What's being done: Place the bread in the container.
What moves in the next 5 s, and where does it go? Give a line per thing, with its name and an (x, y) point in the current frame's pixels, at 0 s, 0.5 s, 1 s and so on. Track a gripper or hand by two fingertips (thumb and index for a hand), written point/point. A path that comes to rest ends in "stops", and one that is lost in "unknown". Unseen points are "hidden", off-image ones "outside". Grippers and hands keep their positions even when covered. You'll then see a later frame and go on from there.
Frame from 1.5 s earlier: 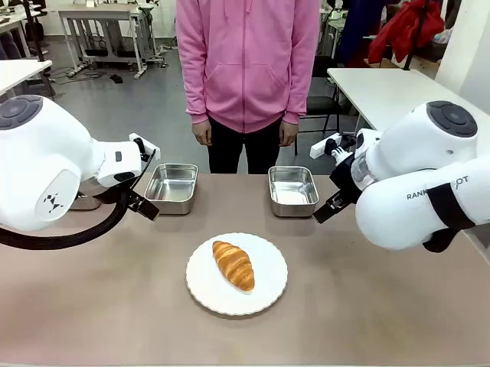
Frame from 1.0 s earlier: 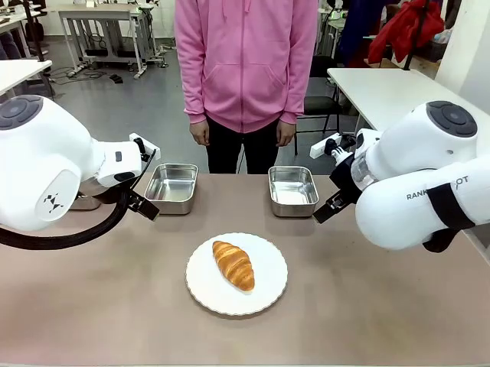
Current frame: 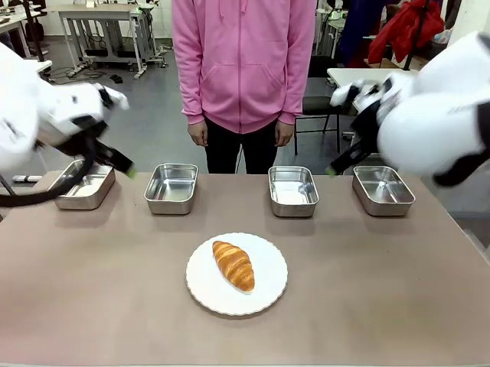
robot's left gripper: (131, 174)/(104, 161) (40, 140)/(29, 126) (12, 142)/(10, 125) (10, 138)/(7, 121) outside outside stops
robot's right gripper: (354, 156)/(329, 171) (433, 110)/(414, 125) (453, 116)/(440, 133) (455, 116)/(440, 133) (464, 107)/(450, 122) (468, 106)/(455, 121) stops

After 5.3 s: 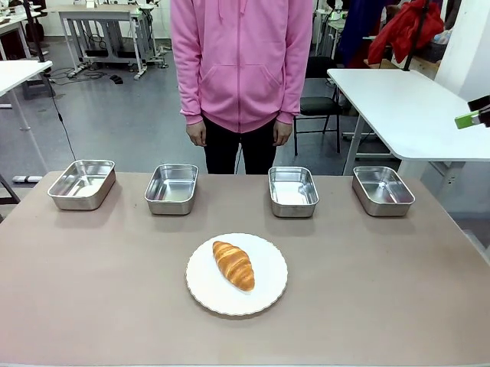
hand on the left: (204, 143)/(203, 146) (204, 143)/(203, 146) (204, 143)/(203, 146) (205, 143)/(204, 146) (205, 144)/(204, 147) (190, 149)/(185, 156) (187, 155)/(180, 163) stops
hand on the right: (275, 142)/(276, 146) (276, 142)/(276, 145) (276, 142)/(276, 145) (276, 142)/(276, 145) (276, 142)/(277, 145) (279, 142)/(280, 145) (295, 141)/(295, 145) (310, 145)/(309, 148) (314, 146)/(312, 150) (298, 144)/(298, 148) (277, 141)/(277, 144)
robot's left gripper: outside outside outside outside outside outside outside outside outside (19, 99)/(9, 87) (144, 131)/(110, 125)

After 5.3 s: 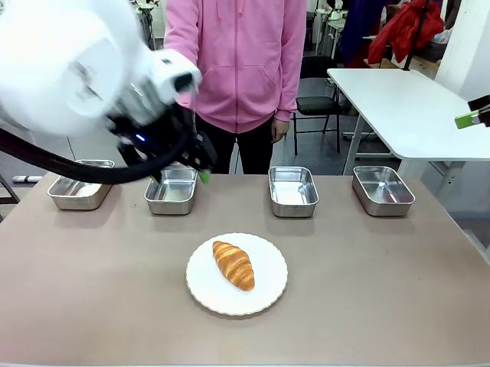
croissant: (234, 265) (234, 265) (234, 265) (234, 265) (234, 265) (234, 265) (234, 265) (234, 265) (236, 266) (238, 265) (230, 252)
robot's left gripper: (204, 178)/(159, 176) (223, 198)/(178, 200) (223, 193)/(178, 196) (236, 221)/(192, 231) (252, 240)/(212, 256) (251, 252)/(212, 268) (251, 251)/(214, 266) (251, 257)/(217, 270) (247, 261)/(221, 271) (243, 263)/(228, 269) (238, 254)/(223, 259)

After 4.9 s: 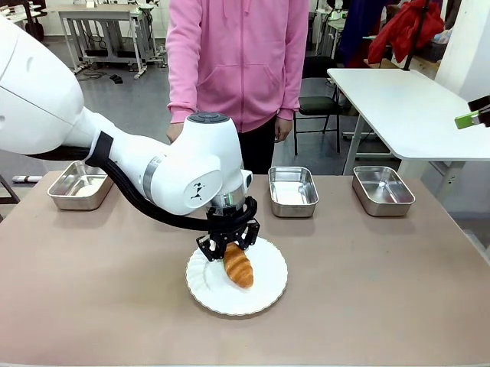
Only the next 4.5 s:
croissant: (237, 264) (200, 206) (170, 166) (171, 170) (172, 175) (173, 182) (175, 189) stops
hand on the left: (186, 156)/(181, 164) (186, 156)/(181, 164) (186, 156)/(181, 164) (186, 156)/(181, 164) (186, 156)/(181, 164) (186, 156)/(180, 164) (186, 156)/(180, 164) (186, 156)/(180, 164) (184, 154)/(177, 163) (191, 142)/(190, 148)
robot's left gripper: (242, 261)/(227, 266) (209, 205)/(194, 209) (183, 170)/(168, 172) (184, 171)/(171, 172) (183, 174)/(166, 173) (191, 174)/(162, 171) (192, 172)/(162, 169) (193, 173)/(162, 170) (193, 168)/(162, 166) (169, 178)/(133, 175)

